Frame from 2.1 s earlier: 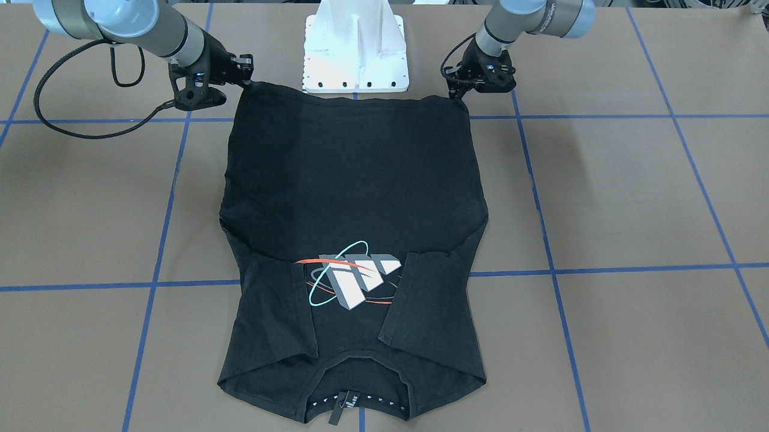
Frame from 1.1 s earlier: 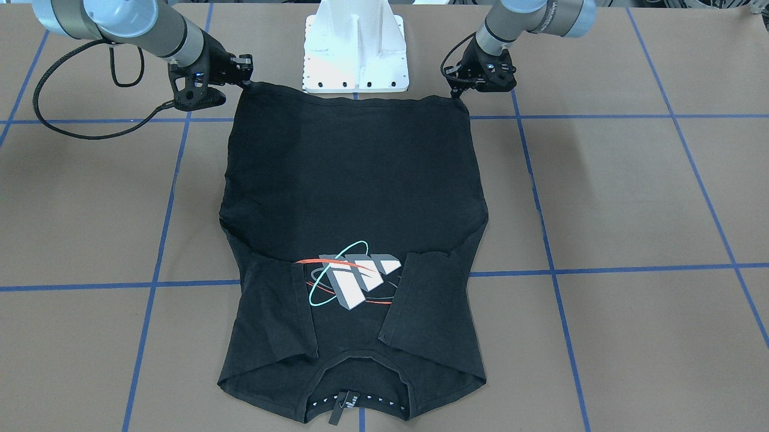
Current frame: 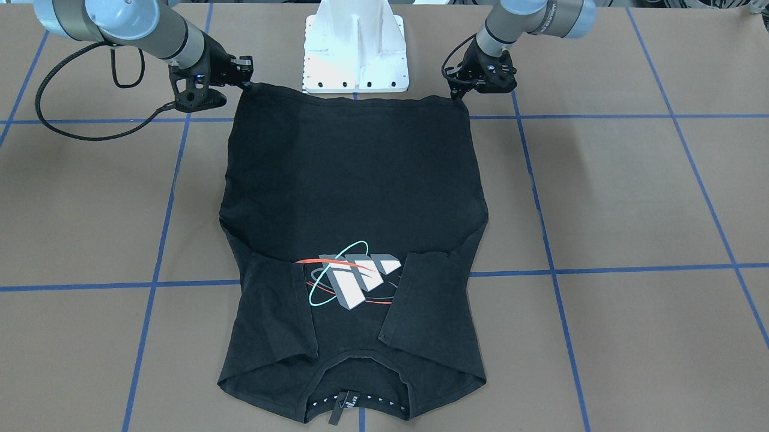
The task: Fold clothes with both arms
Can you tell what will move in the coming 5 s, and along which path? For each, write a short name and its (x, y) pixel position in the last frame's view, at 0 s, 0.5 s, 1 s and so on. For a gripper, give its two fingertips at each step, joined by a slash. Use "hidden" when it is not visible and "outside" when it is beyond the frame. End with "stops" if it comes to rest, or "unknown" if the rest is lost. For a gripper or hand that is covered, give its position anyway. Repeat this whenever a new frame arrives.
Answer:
black T-shirt: (353, 250) (353, 250) (353, 244) (352, 234) (350, 205) (348, 182) (348, 184) (350, 201) (354, 234) (355, 252) (352, 256)
robot's left gripper: (459, 98)/(448, 99) (454, 99)/(453, 99) (453, 81)/(452, 81) (451, 46)/(451, 46) (460, 17)/(459, 17) (456, 7)/(456, 7) (458, 14)/(457, 14) (490, 72)/(489, 72) (502, 125)/(502, 125) (494, 163)/(494, 163) (488, 208)/(487, 208)
robot's right gripper: (248, 85)/(247, 85) (247, 85)/(247, 85) (243, 83)/(242, 83) (234, 49)/(233, 49) (210, 18)/(209, 18) (195, 31)/(194, 31) (182, 79)/(182, 79) (167, 124)/(167, 124) (153, 174)/(152, 174) (164, 218)/(164, 218) (174, 254)/(173, 254)

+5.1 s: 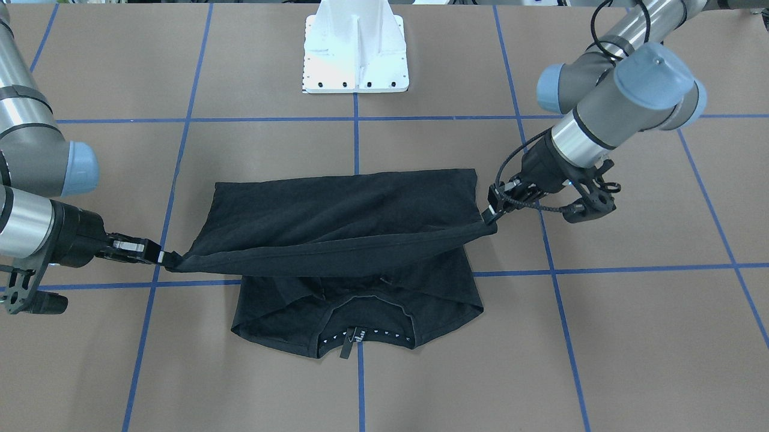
robot's left gripper: (487, 218)/(487, 218) (505, 259)/(505, 259) (518, 273)/(517, 273) (520, 278)/(520, 278) (510, 275)/(510, 275) (506, 269)/(502, 270) (523, 263)/(495, 271) (526, 261)/(494, 270) (525, 257)/(493, 263) (524, 251)/(491, 255) (523, 247)/(490, 251)
robot's right gripper: (174, 260)/(174, 260) (180, 286)/(179, 286) (170, 300)/(169, 300) (163, 306)/(163, 306) (173, 307)/(172, 307) (185, 304)/(184, 304) (197, 305)/(168, 299) (213, 277)/(177, 271) (231, 236)/(197, 230) (238, 214)/(205, 209) (241, 208)/(208, 204)

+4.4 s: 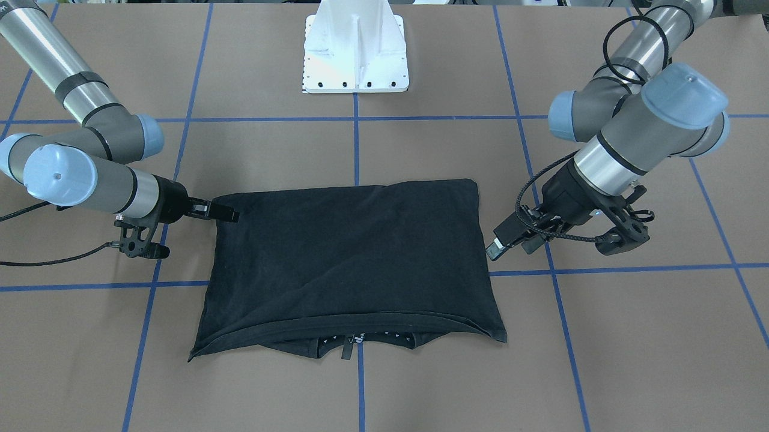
black T-shirt: (350, 265) (350, 265) (350, 265) (349, 263) (347, 259) (333, 225) (336, 207) (341, 191) stops
robot's left gripper: (524, 252)/(491, 257) (523, 248)/(490, 252) (522, 246)/(489, 249) (521, 246)/(488, 249) (522, 245)/(488, 248) (523, 241)/(489, 243) (524, 239)/(491, 241) (526, 238)/(494, 240) (528, 220)/(497, 223) (497, 205)/(465, 206) (487, 205)/(456, 208)
robot's right gripper: (237, 217)/(203, 212) (240, 209)/(207, 204) (241, 207)/(211, 203) (240, 207)/(222, 203) (233, 188)/(232, 187) (245, 120)/(244, 120) (291, 66)/(290, 67) (305, 52)/(291, 54) (298, 81)/(263, 85) (277, 117)/(243, 120) (269, 125)/(235, 128)

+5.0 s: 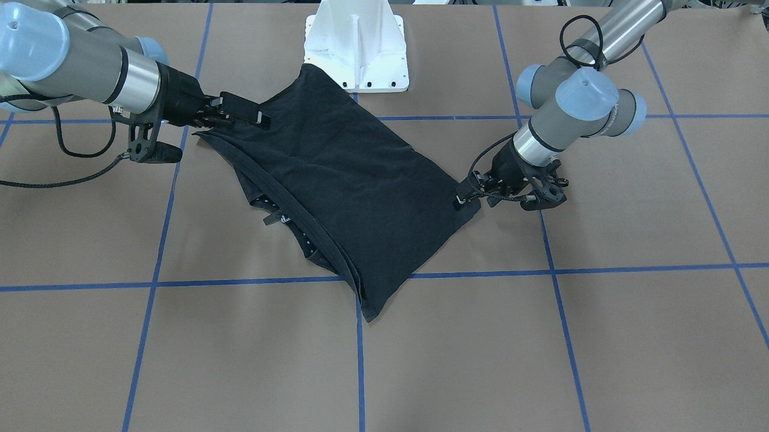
black T-shirt: (341, 190) (341, 190) (341, 190) (341, 190) (341, 190) (340, 190) (341, 205) (341, 223) (342, 233) (344, 239) (345, 245)
robot's left gripper: (488, 205)/(456, 209) (483, 204)/(452, 208) (481, 203)/(451, 207) (475, 204)/(453, 207) (462, 205)/(461, 206) (459, 212)/(458, 212) (451, 252)/(450, 252) (443, 294)/(442, 294) (427, 330)/(426, 331) (422, 345)/(420, 345) (438, 344)/(407, 350)
robot's right gripper: (269, 124)/(235, 128) (268, 126)/(234, 129) (268, 127)/(235, 130) (268, 127)/(235, 130) (268, 127)/(234, 130) (268, 129)/(234, 132) (268, 131)/(234, 134) (267, 133)/(234, 135) (266, 134)/(232, 136) stops

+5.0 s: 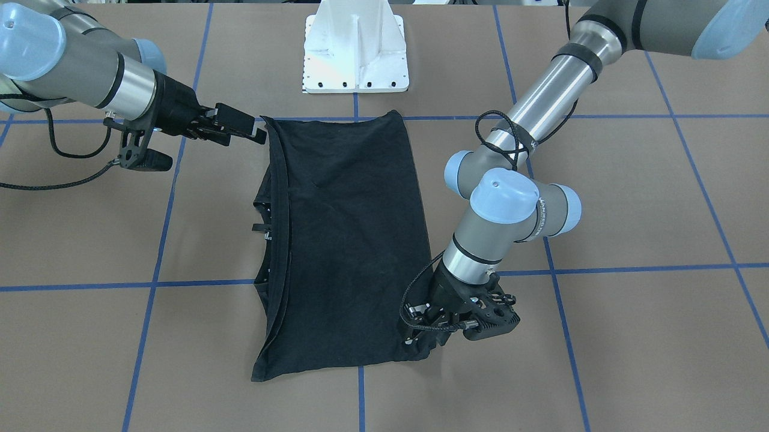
robot's left gripper: (435, 345)/(409, 350) (455, 329)/(411, 335) (496, 281)/(455, 282) (522, 247)/(483, 246) (532, 237)/(494, 236) stops
robot's right gripper: (264, 139)/(231, 141) (277, 147)/(244, 150) (296, 159)/(261, 167) (302, 149)/(261, 158) (295, 137)/(254, 143) (292, 141)/(252, 146) (293, 144)/(255, 150) (290, 146)/(251, 152) (284, 148)/(245, 153) (281, 149)/(242, 154) (274, 152)/(235, 156)

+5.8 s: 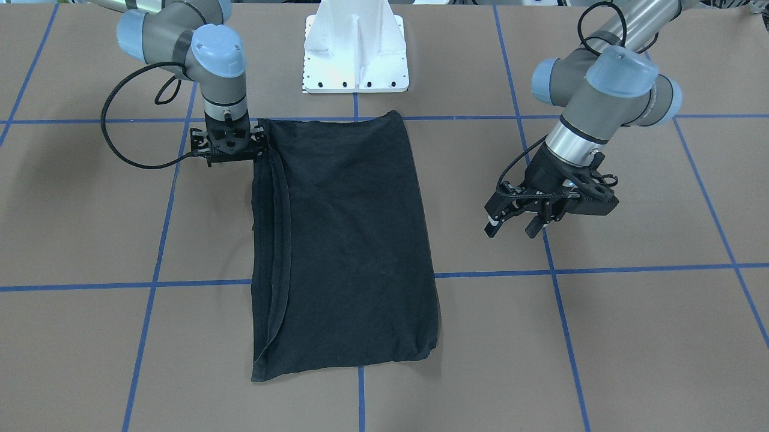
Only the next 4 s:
robot's right gripper: (252, 160)/(211, 164) (254, 159)/(212, 164) (267, 151)/(227, 158) (274, 149)/(234, 156) (276, 151)/(237, 158) (275, 155)/(236, 161) (270, 159)/(230, 165) (272, 160)/(232, 167) (287, 164)/(248, 171)

